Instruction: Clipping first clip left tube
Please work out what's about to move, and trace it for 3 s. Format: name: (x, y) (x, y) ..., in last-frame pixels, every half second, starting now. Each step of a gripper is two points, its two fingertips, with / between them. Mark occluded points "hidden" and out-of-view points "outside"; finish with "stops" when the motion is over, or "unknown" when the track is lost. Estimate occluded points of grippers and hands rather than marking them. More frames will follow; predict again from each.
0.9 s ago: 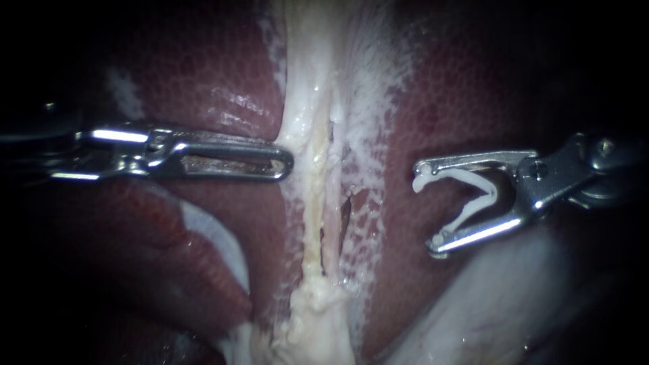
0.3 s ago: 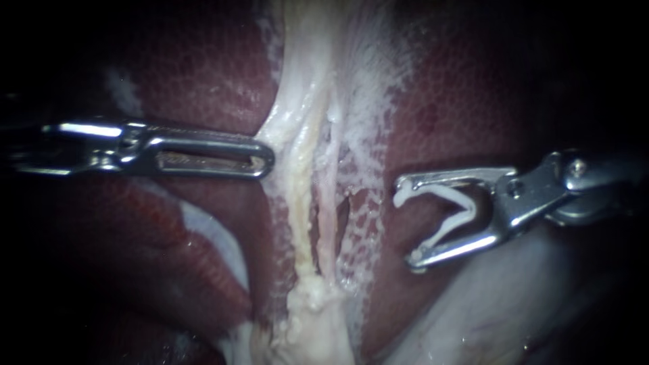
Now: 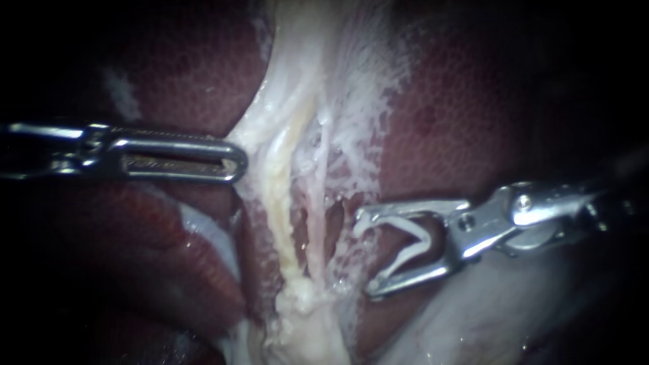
white surgical clip: (393, 248) (359, 257) (329, 269) (308, 285) (295, 296) (283, 295) (271, 294)
right gripper: (358, 214)/(368, 295) (326, 226)/(332, 301) (302, 239)/(299, 310) (281, 256)/(277, 326) (262, 272)/(268, 334) (251, 282)/(254, 321) (240, 291)/(241, 307)

